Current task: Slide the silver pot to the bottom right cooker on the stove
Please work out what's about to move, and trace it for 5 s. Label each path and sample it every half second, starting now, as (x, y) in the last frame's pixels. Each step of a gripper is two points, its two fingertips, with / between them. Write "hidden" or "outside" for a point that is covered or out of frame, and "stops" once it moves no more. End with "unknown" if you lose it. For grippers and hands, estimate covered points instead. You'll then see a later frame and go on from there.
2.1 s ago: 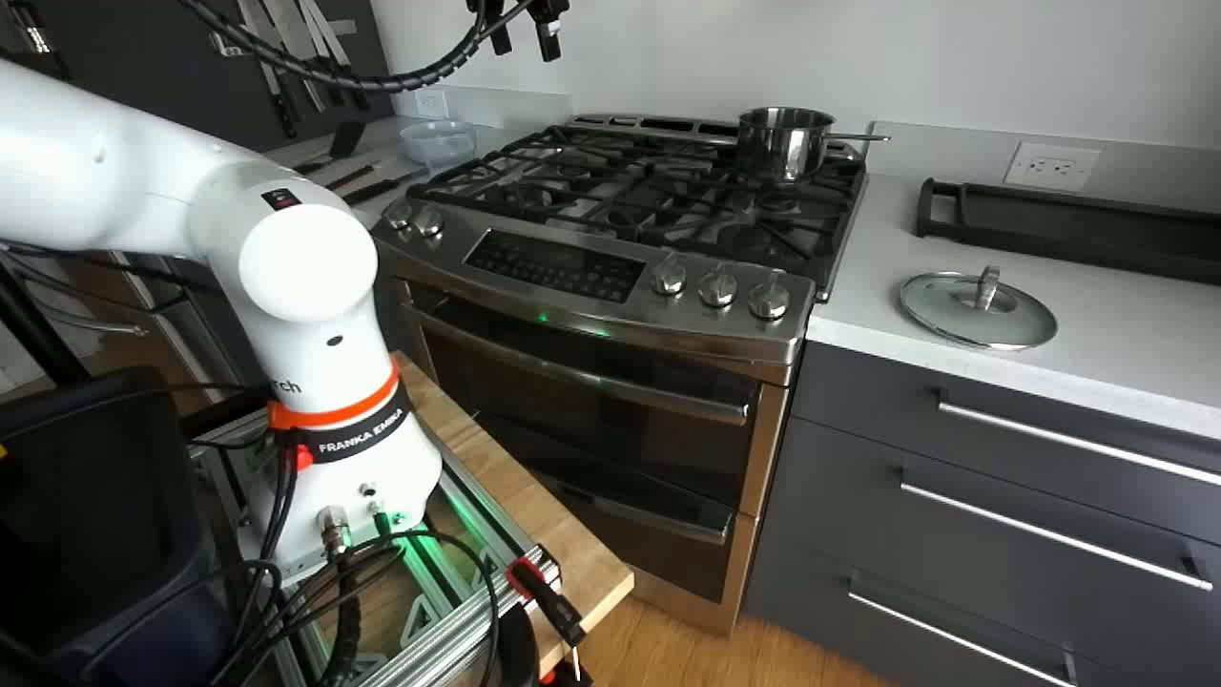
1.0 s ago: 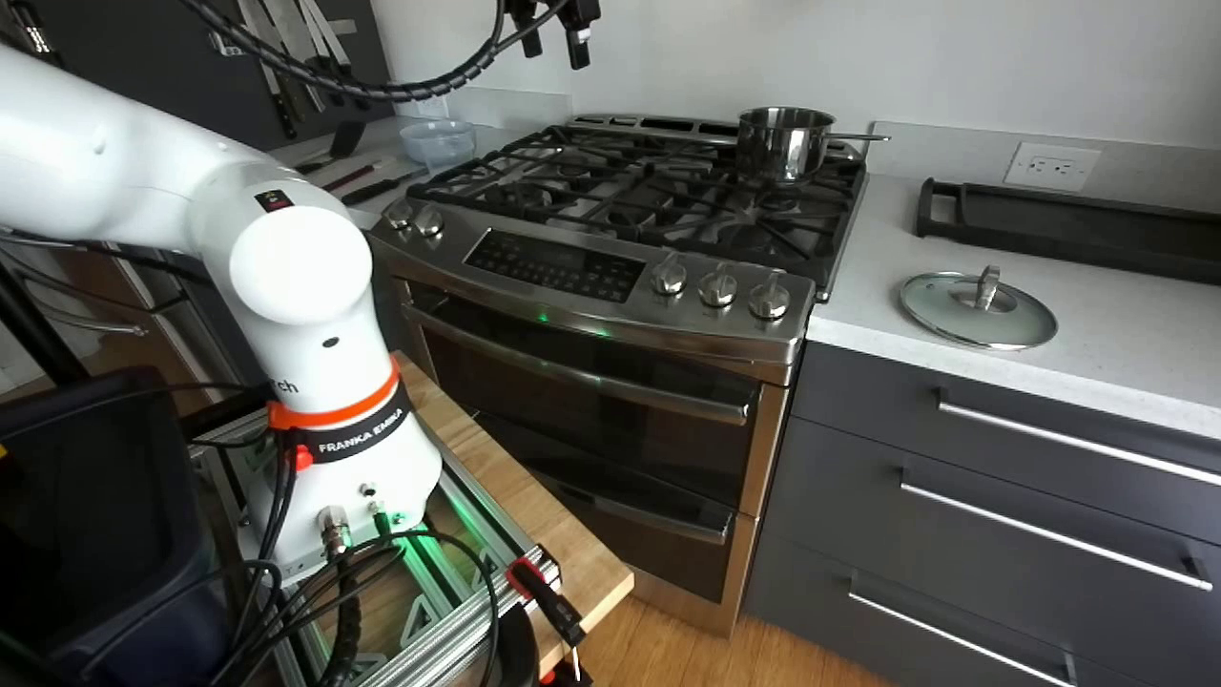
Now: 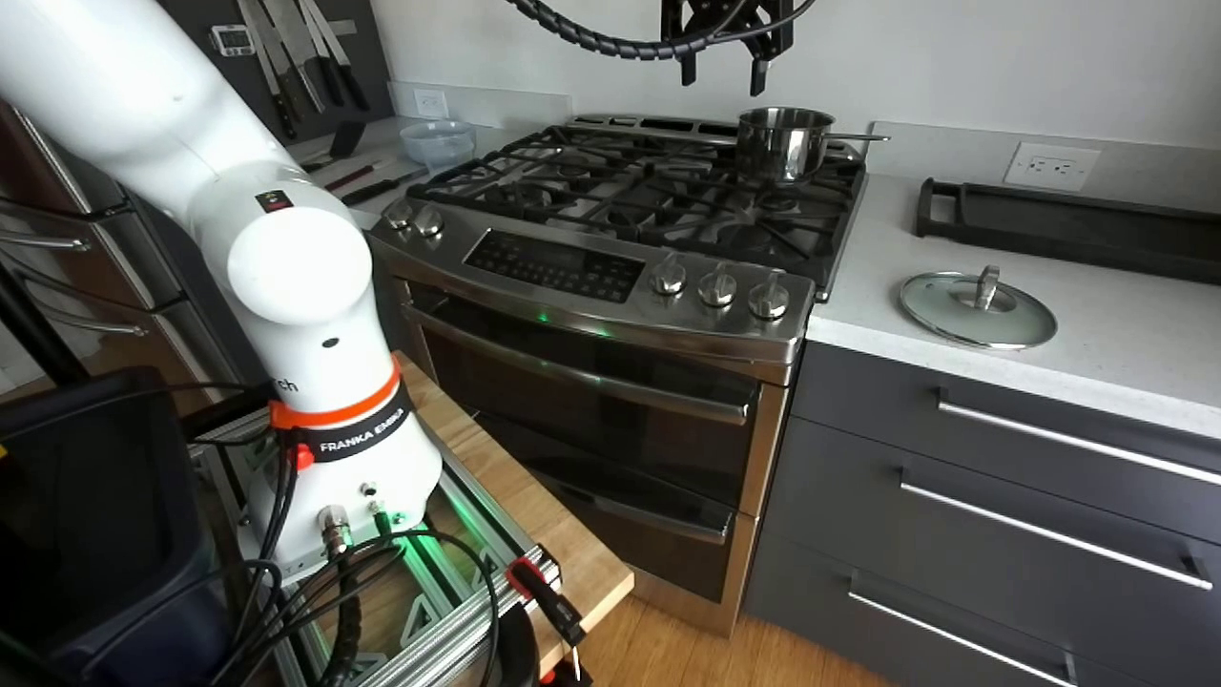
gripper: (756, 93)/(692, 85) (775, 103)/(717, 85) (818, 117)/(765, 79) (821, 122)/(774, 77) (826, 122)/(780, 74) (850, 139)/(808, 87) (870, 135)/(832, 85) (874, 148)/(843, 95) (871, 151)/(844, 98) (880, 161)/(855, 110) (872, 154)/(861, 132)

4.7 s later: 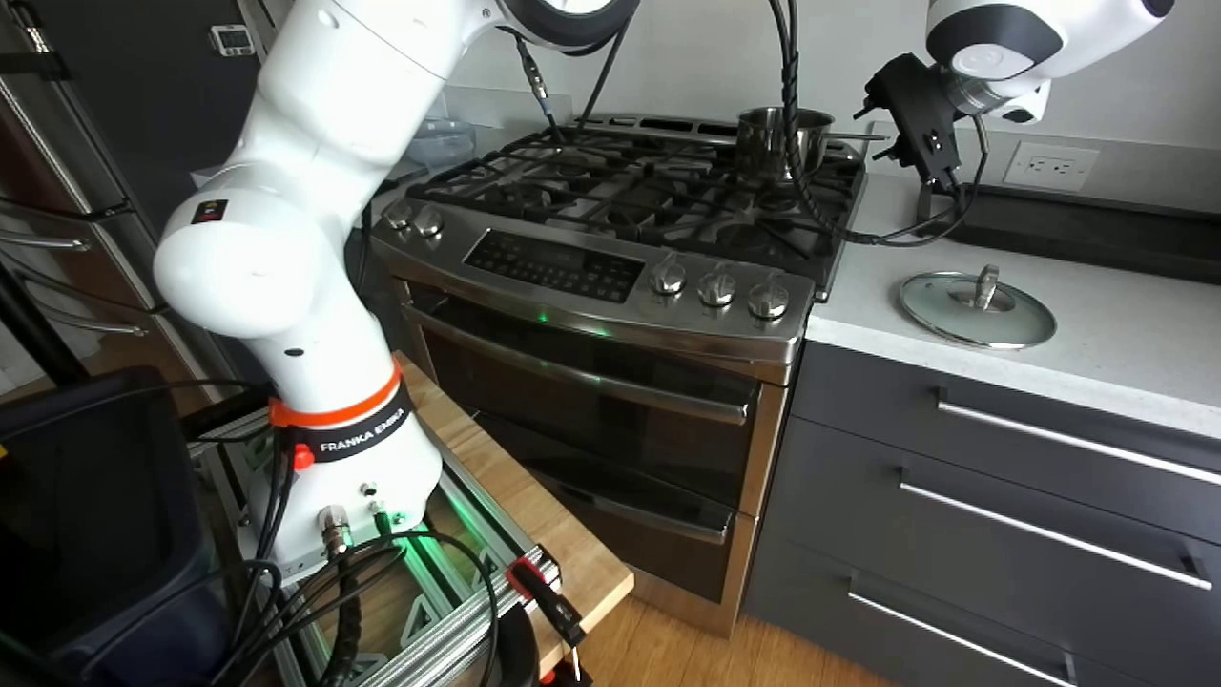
gripper: (875, 158)/(857, 121) (873, 155)/(862, 131) (869, 142)/(866, 133) (870, 138)/(868, 130) (867, 144)/(866, 136) (861, 150)/(859, 142) (851, 151)/(850, 143) (845, 155)/(843, 147) (836, 156)/(834, 147) (825, 167)/(824, 158) (824, 171)/(820, 158)

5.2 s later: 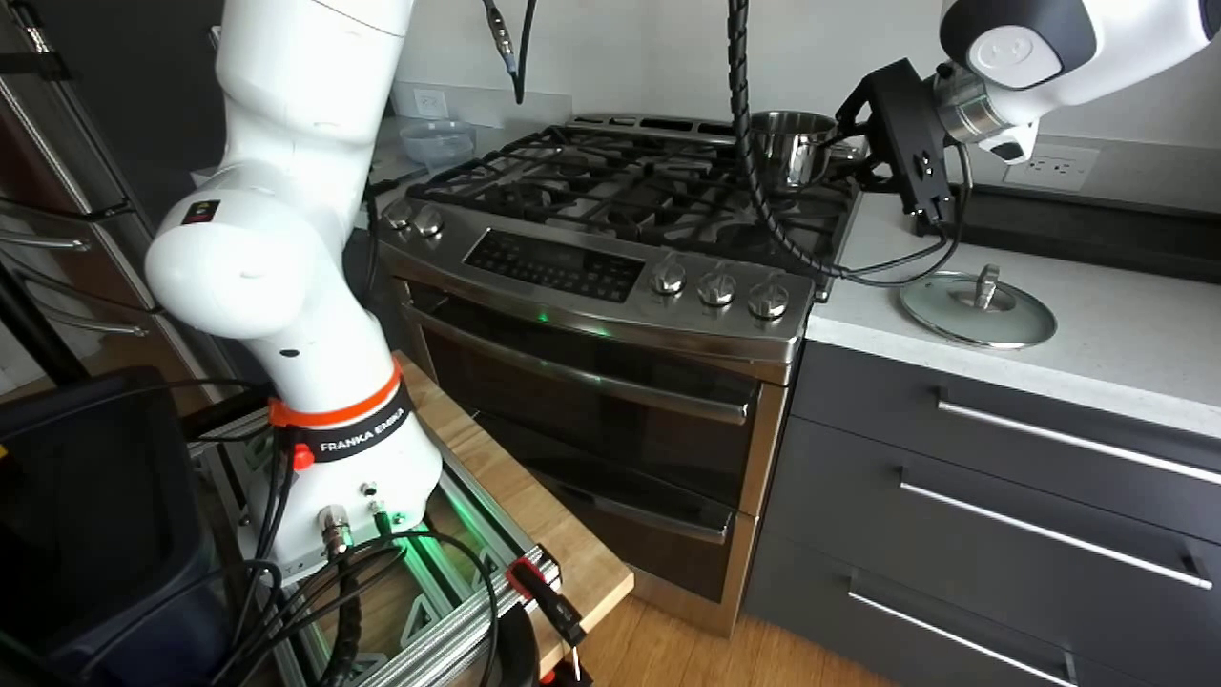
silver pot: (788, 151) (788, 151) (788, 151) (788, 151) (788, 151) (788, 151) (788, 151) (789, 149) (781, 153) (768, 158) (754, 166)
gripper: (830, 180)/(820, 153) (853, 183)/(835, 123) (842, 171)/(837, 112) (837, 159)/(837, 134) (836, 153)/(837, 142) (836, 169)/(841, 123) (829, 156)/(833, 129) (830, 151)/(831, 147) (827, 152)/(827, 148) (816, 154)/(817, 150) (809, 165)/(809, 160)

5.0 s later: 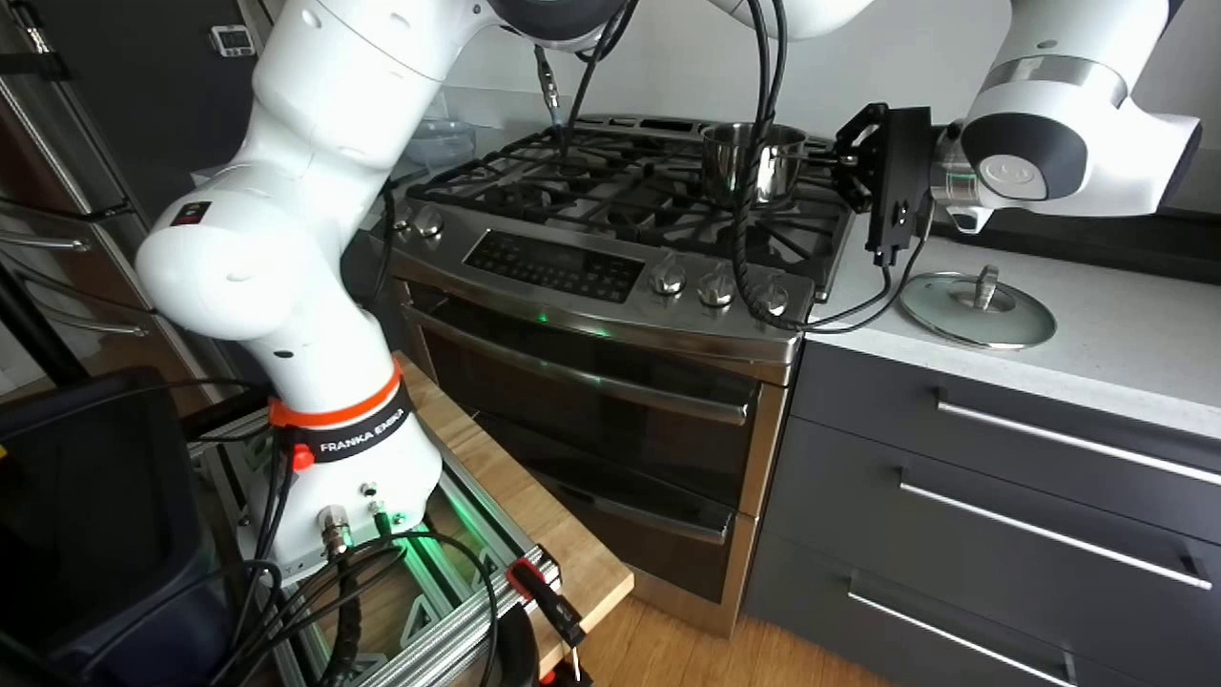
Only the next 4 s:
gripper: (809, 165)/(809, 160) (808, 172)/(808, 168) (811, 176)/(811, 172) (810, 181)/(810, 174) (805, 223)/(804, 176) (824, 218)/(815, 145) (858, 183)/(828, 111) (897, 99)/(836, 49) (902, 42)/(832, 13)

